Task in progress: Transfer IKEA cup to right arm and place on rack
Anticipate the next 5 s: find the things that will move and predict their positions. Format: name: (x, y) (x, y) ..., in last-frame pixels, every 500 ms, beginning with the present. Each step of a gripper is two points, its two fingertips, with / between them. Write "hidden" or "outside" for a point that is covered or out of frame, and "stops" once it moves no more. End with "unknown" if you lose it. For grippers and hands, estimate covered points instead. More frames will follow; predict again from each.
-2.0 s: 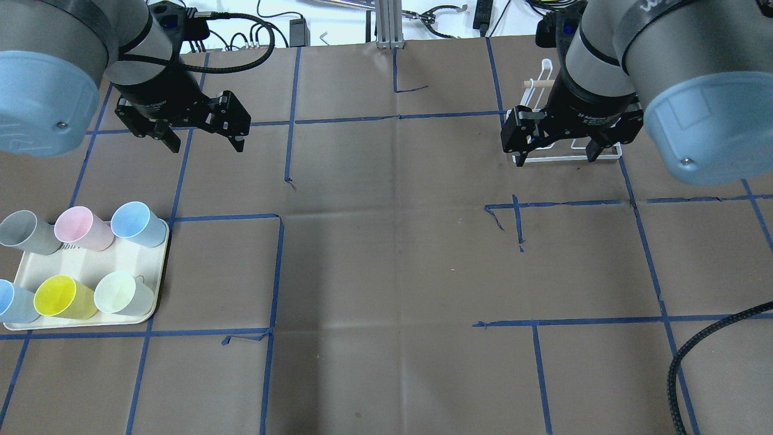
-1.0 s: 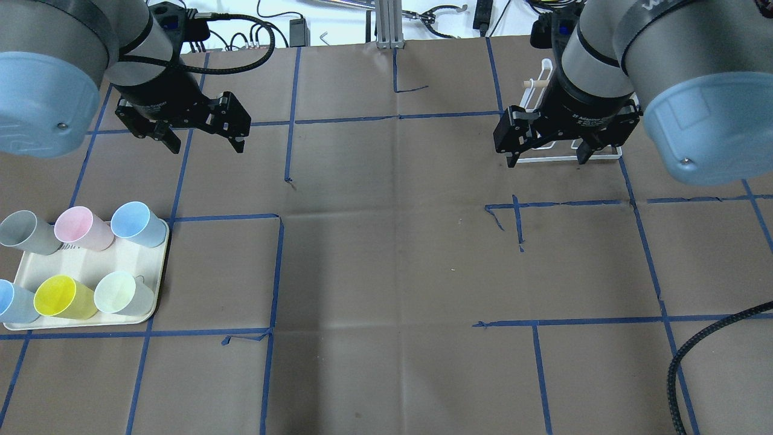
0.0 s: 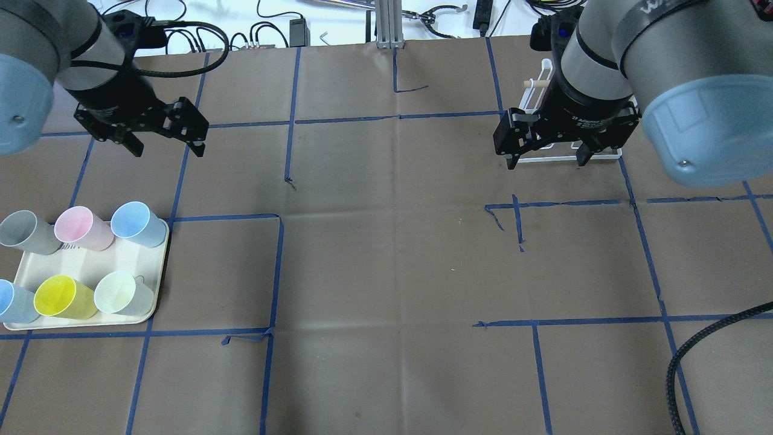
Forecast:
light blue cup: (139, 225) (139, 225) (139, 225) (139, 225) (139, 225) (136, 227) (132, 230) (128, 229) (115, 209) (105, 183) (124, 121)
robot's left gripper: (133, 154)/(189, 154) (64, 170)/(117, 170) (76, 182)/(126, 181) (110, 207)/(156, 204) (125, 221)/(169, 217) (130, 228)/(172, 225) (132, 227)/(168, 224) (140, 230)/(144, 230) (127, 206)/(128, 206) (111, 156)/(113, 156) (131, 117)/(132, 117)
robot's right gripper: (511, 164)/(575, 162) (512, 165)/(575, 162) (511, 164)/(575, 162) (511, 165)/(575, 162) (511, 164)/(575, 162) (511, 165)/(575, 162) (511, 165)/(575, 163) (511, 167)/(574, 165) (511, 168)/(574, 165) (503, 161)/(565, 160) (473, 138)/(528, 153)

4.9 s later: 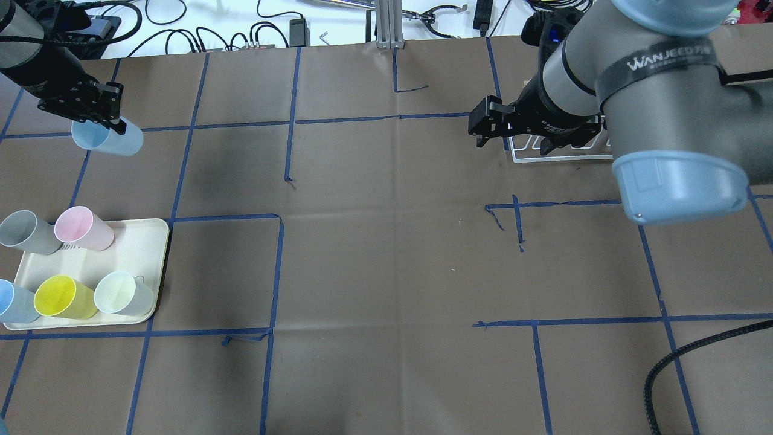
light blue cup: (108, 137) (163, 83) (226, 53) (268, 62) (302, 80) (333, 92) (343, 90) stops
robot's left gripper: (120, 130)/(121, 130) (168, 79)/(169, 79) (234, 46)/(235, 46) (278, 80)/(279, 80) (318, 102)/(319, 103) (343, 110)/(344, 111) (350, 110)/(351, 111) stops
robot's right gripper: (481, 143)/(538, 151) (458, 114)/(505, 141) (444, 82)/(477, 125) (441, 86)/(455, 136) (421, 88)/(424, 140) (410, 73)/(415, 127) (392, 85)/(399, 138) (374, 83)/(383, 136) (359, 75)/(370, 128) (352, 69)/(363, 121) (349, 67)/(360, 119)

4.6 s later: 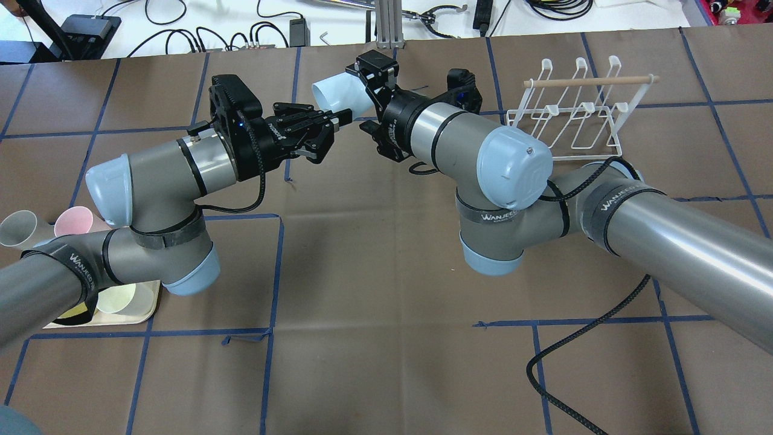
light blue cup: (345, 93) (345, 93) (345, 93) (345, 93) (345, 93) (345, 93) (345, 93) (387, 70) (429, 48) (466, 35) (502, 26)
robot's left gripper: (351, 113)/(352, 113) (351, 113)/(352, 113) (351, 112)/(352, 113) (351, 113)/(351, 113) (351, 112)/(351, 113) (342, 105)/(356, 117) (324, 98)/(355, 124) (280, 87)/(313, 108) (235, 91)/(274, 100) (196, 101)/(241, 102) (174, 113)/(228, 112)
robot's right gripper: (351, 68)/(362, 120) (349, 68)/(360, 120) (346, 61)/(358, 113) (345, 62)/(357, 112) (345, 68)/(354, 105) (345, 68)/(354, 105) (344, 67)/(354, 104) (366, 56)/(377, 91) (428, 21)/(443, 53) (462, 5)/(492, 19) outside

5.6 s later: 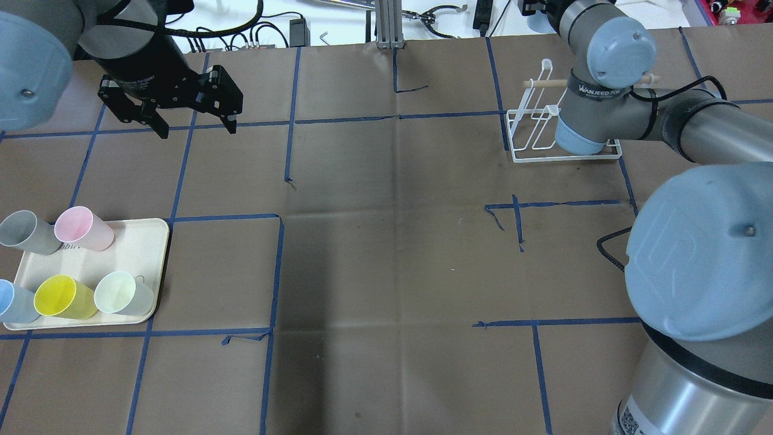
light blue cup: (542, 16) (544, 22) (545, 28) (546, 34) (544, 42) (543, 50) stops
robot's left gripper: (172, 138)/(235, 133) (154, 155)/(219, 150) (85, 219)/(148, 212) (63, 281)/(119, 275) (66, 286)/(118, 280) (83, 282)/(132, 277) (107, 286)/(153, 282) (119, 285)/(164, 284) (119, 290)/(164, 289) (123, 291)/(157, 291) (134, 294)/(135, 294)
robot's right gripper: outside (534, 7)/(567, 5) (534, 8)/(567, 6) (530, 25)/(563, 24) (528, 37)/(560, 36) (528, 38)/(560, 37) (528, 38)/(560, 37) (528, 38)/(560, 37) (528, 38)/(560, 37) (528, 38)/(560, 37) (525, 42)/(564, 41)

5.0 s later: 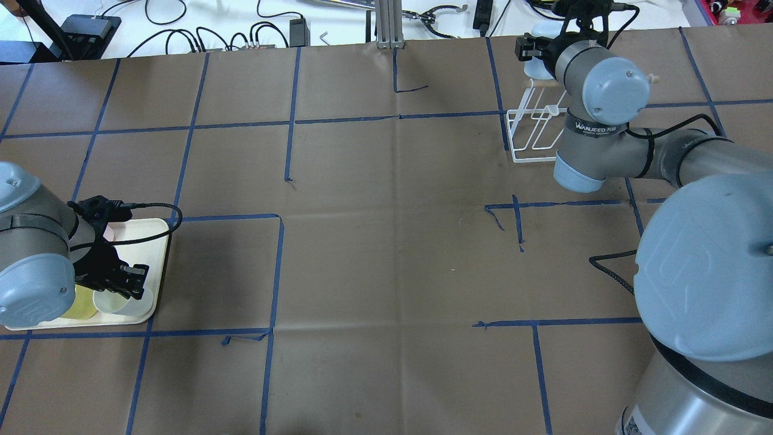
light blue cup: (542, 51) (540, 62) (538, 74) (538, 75) (539, 75) (539, 75) hidden hidden (539, 75) stops
pale whitish-green cup: (122, 295) (107, 279) (91, 263) (81, 253) (79, 248) (85, 186) (121, 123) (171, 62) (224, 48) (256, 53) (301, 73)
robot's left gripper: (134, 294)/(135, 294) (131, 291)/(132, 291) (110, 264)/(111, 264) (94, 248)/(95, 248) (93, 244)/(94, 244) (94, 188)/(95, 188) (126, 118)/(127, 118) (170, 62)/(170, 62) (225, 44)/(226, 44) (268, 68)/(269, 69) (304, 89)/(305, 90)
robot's right gripper: (525, 42)/(564, 41) (522, 44)/(567, 43) (523, 44)/(567, 43) (529, 18)/(578, 17) outside outside (452, 16)/(496, 34) (447, 26)/(474, 67) (443, 33)/(450, 85) (438, 43)/(438, 96) (403, 62)/(407, 113)

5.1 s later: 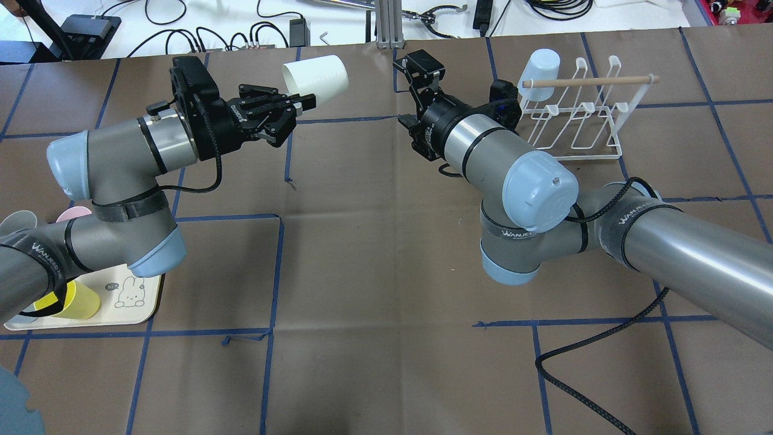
pale whitish-green cup: (315, 80) (335, 97) (354, 103) (354, 103) (354, 103) (354, 103) (354, 103) (354, 103) (354, 103) (361, 100) (377, 90)
robot's left gripper: (314, 97)/(315, 98) (334, 116)/(334, 117) (352, 122)/(353, 123) (353, 122)/(354, 123) (353, 122)/(354, 123) (353, 122)/(354, 123) (353, 122)/(354, 122) (353, 122)/(354, 122) (353, 121)/(354, 122) (346, 112)/(358, 128) (319, 100)/(346, 133)
robot's right gripper: (400, 64)/(403, 115) (393, 68)/(393, 120) (376, 79)/(378, 131) (368, 81)/(371, 133) (356, 79)/(361, 131) (354, 79)/(360, 131) (352, 73)/(358, 125) (351, 73)/(357, 124) (348, 80)/(354, 119) stops

